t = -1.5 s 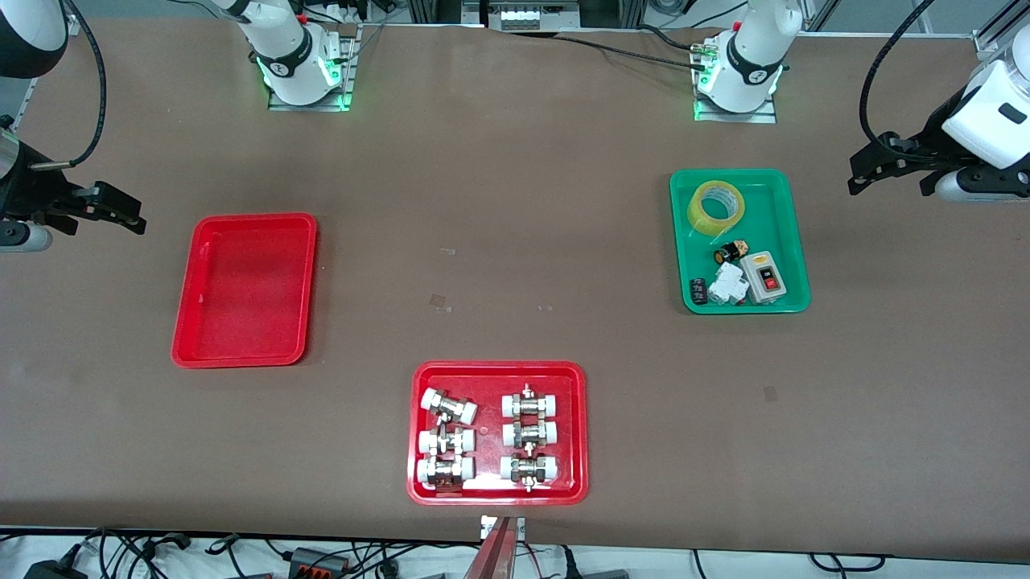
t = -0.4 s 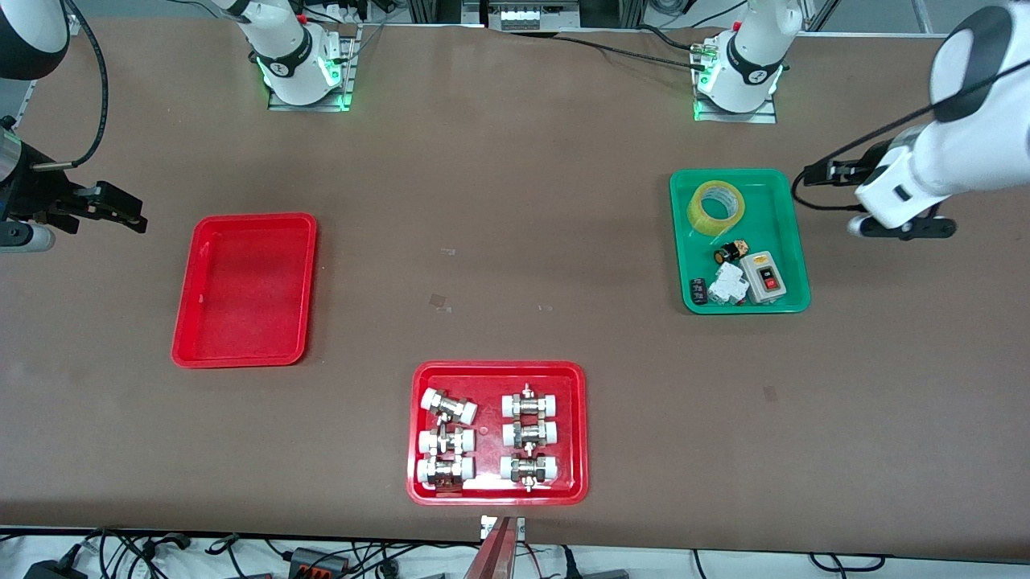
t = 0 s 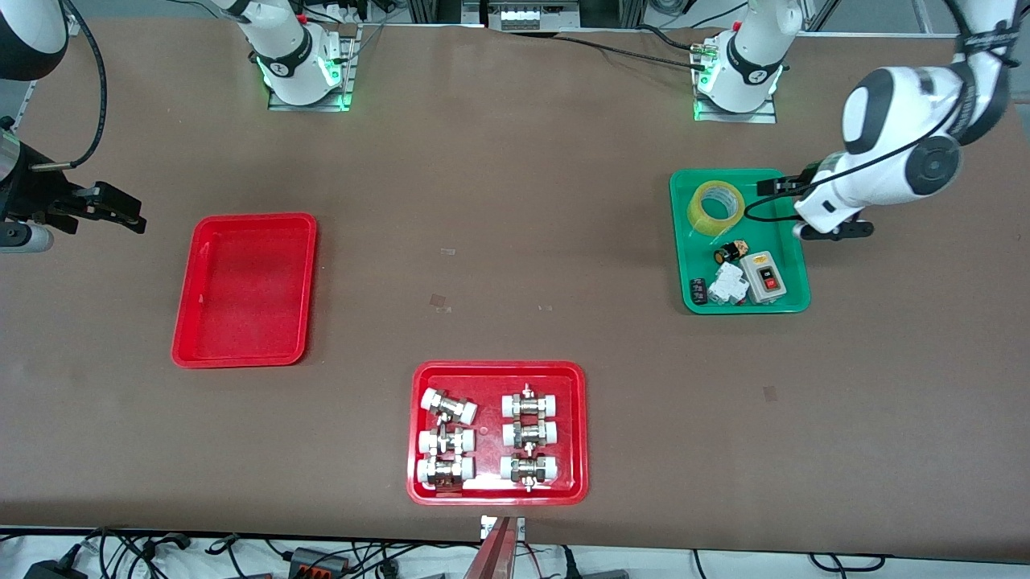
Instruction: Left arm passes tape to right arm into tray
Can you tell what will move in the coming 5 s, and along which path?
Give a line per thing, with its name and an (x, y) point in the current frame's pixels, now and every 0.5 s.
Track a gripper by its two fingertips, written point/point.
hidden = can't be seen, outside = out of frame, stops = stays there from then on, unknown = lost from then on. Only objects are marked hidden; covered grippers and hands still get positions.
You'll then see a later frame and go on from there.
yellow tape roll: (716, 207) (716, 207) (716, 207) (717, 207) (720, 206) (715, 200) (581, 162) (495, 167) (485, 172) (481, 178) (477, 183)
robot's left gripper: (761, 191)/(805, 188) (735, 198)/(773, 192) (724, 200)/(755, 193) (729, 199)/(740, 196) (731, 197)/(739, 195) (738, 194)/(747, 193) (605, 158)/(616, 159) (513, 154)/(523, 153) (491, 169)/(501, 166) stops
robot's right gripper: (77, 229)/(140, 229) (78, 229)/(140, 229) (78, 230)/(140, 229) (78, 230)/(141, 229) (76, 230)/(139, 229) (70, 227)/(134, 227) (117, 215)/(177, 211) (217, 220)/(258, 209) (334, 221)/(369, 196) (415, 211)/(457, 191) (419, 208)/(460, 189)

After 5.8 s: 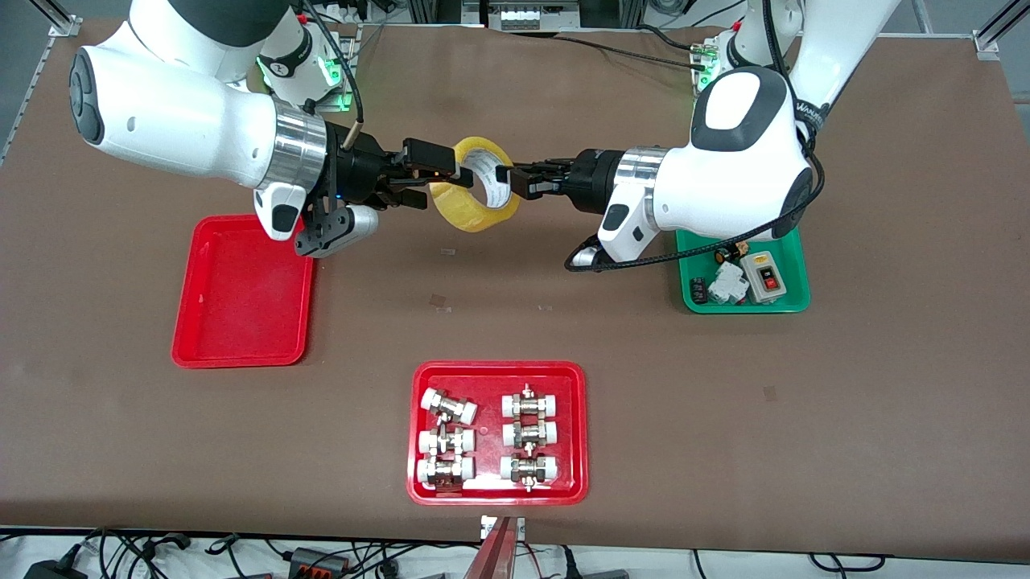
yellow tape roll: (476, 183) (476, 183) (476, 183) (466, 195) (380, 262) (274, 287) (251, 281) (256, 280) (250, 280) (249, 283) (254, 289)
robot's left gripper: (496, 173)/(505, 171) (496, 173)/(505, 170) (496, 173)/(505, 170) (506, 186)/(539, 175) (657, 227)/(701, 221) (748, 235)/(798, 247) (778, 178)/(841, 194) (796, 163)/(860, 176) (851, 189)/(920, 199) (849, 190)/(919, 201) (869, 196)/(937, 204)
robot's right gripper: (427, 202)/(470, 181) (439, 198)/(469, 183) (444, 195)/(468, 183) (443, 198)/(467, 187) (355, 277)/(373, 278) (236, 297)/(245, 300) (230, 289)/(238, 289) (235, 289)/(244, 288) (233, 282)/(243, 281) (209, 288)/(230, 284) (166, 304)/(204, 297)

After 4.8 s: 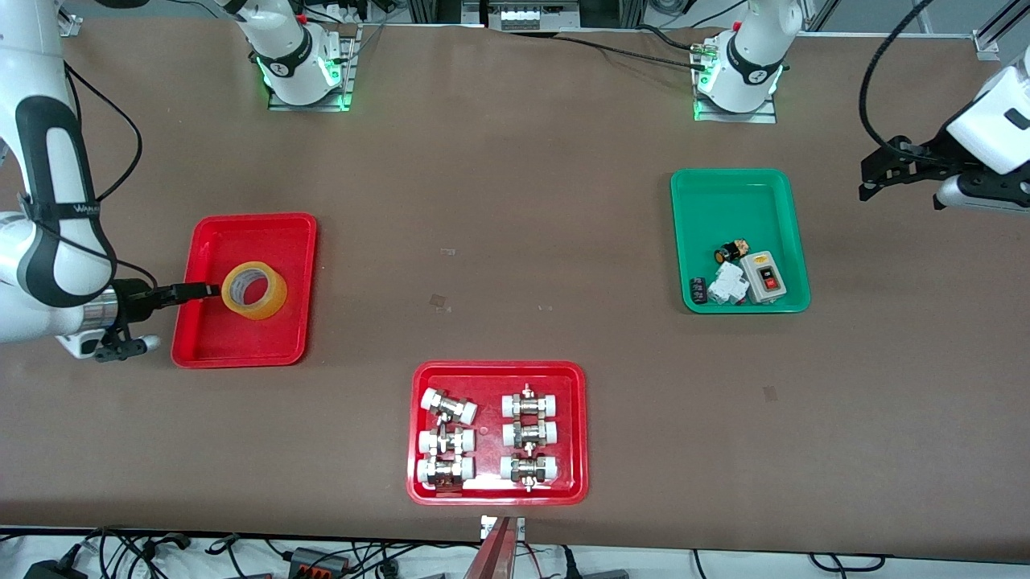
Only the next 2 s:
robot's left gripper: (863, 195)/(931, 203) (879, 197)/(947, 203) (886, 198)/(955, 203) stops
robot's right gripper: (184, 299)/(216, 291) (138, 286)/(187, 286) (59, 252)/(122, 254) (75, 277)/(137, 279) (62, 260)/(127, 263)

